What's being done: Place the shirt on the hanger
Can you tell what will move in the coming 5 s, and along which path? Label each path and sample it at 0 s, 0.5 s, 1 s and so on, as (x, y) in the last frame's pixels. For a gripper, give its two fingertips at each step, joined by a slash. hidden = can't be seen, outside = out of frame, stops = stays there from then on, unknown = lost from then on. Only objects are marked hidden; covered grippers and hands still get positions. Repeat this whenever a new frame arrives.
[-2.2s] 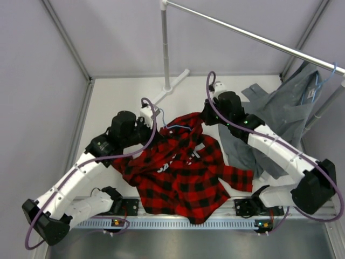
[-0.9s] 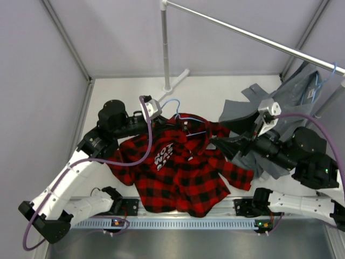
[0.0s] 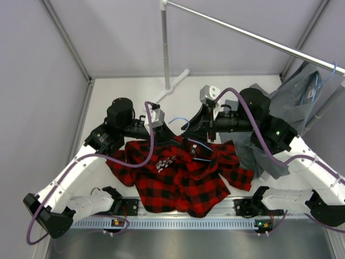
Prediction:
red and black plaid shirt: (180, 172) (180, 173) (182, 169) (186, 163) (190, 164) (190, 162) (189, 160) (191, 157) (207, 142) (212, 135) (204, 136)
light blue wire hanger: (187, 146) (188, 148) (195, 144) (208, 137) (214, 137) (217, 136) (216, 133) (213, 124) (224, 91) (227, 65) (222, 56)
robot's left gripper: (181, 142)/(181, 142) (181, 143)/(181, 143) (168, 110)/(177, 132) (131, 120)/(150, 125) (148, 124)/(164, 128) (142, 116)/(142, 116) (145, 110)/(145, 110) (122, 105)/(142, 103) (112, 106)/(134, 108) (113, 135)/(134, 137) (114, 135)/(134, 137)
robot's right gripper: (181, 134)/(181, 129) (178, 131)/(178, 131) (187, 125)/(187, 125) (212, 114)/(213, 113) (215, 117)/(216, 117) (221, 117)/(221, 117) (224, 119)/(224, 118) (212, 114)/(213, 113) (240, 33)/(240, 33) (220, 54)/(220, 54) (222, 34)/(223, 34)

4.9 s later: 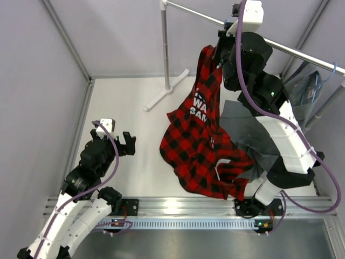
red and black plaid shirt: (205, 138) (202, 129) stops
robot's left gripper: (114, 135)/(135, 137) (115, 136)/(135, 138) (118, 136)/(137, 139) (119, 136)/(139, 140) (120, 137)/(139, 140) (118, 136)/(138, 139) (117, 136)/(137, 139) (117, 136)/(137, 139) (111, 136)/(132, 137) (101, 136)/(123, 134) (96, 137)/(117, 133)
robot's right gripper: (222, 36)/(223, 36) (232, 23)/(232, 23) (232, 26)/(232, 26) (226, 37)/(226, 38) (225, 38)/(225, 38) (227, 36)/(228, 37) (219, 41)/(228, 43) (217, 39)/(244, 45) (226, 58)/(254, 59) (249, 103)/(276, 102) (239, 122)/(264, 119)

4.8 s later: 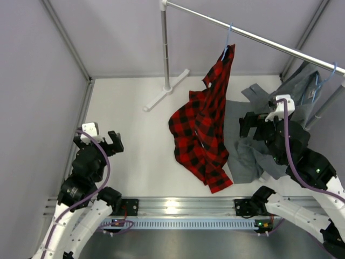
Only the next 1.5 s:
robot's right gripper: (240, 118)/(265, 116) (235, 126)/(259, 122) (237, 127)/(262, 125) (238, 127)/(262, 125)

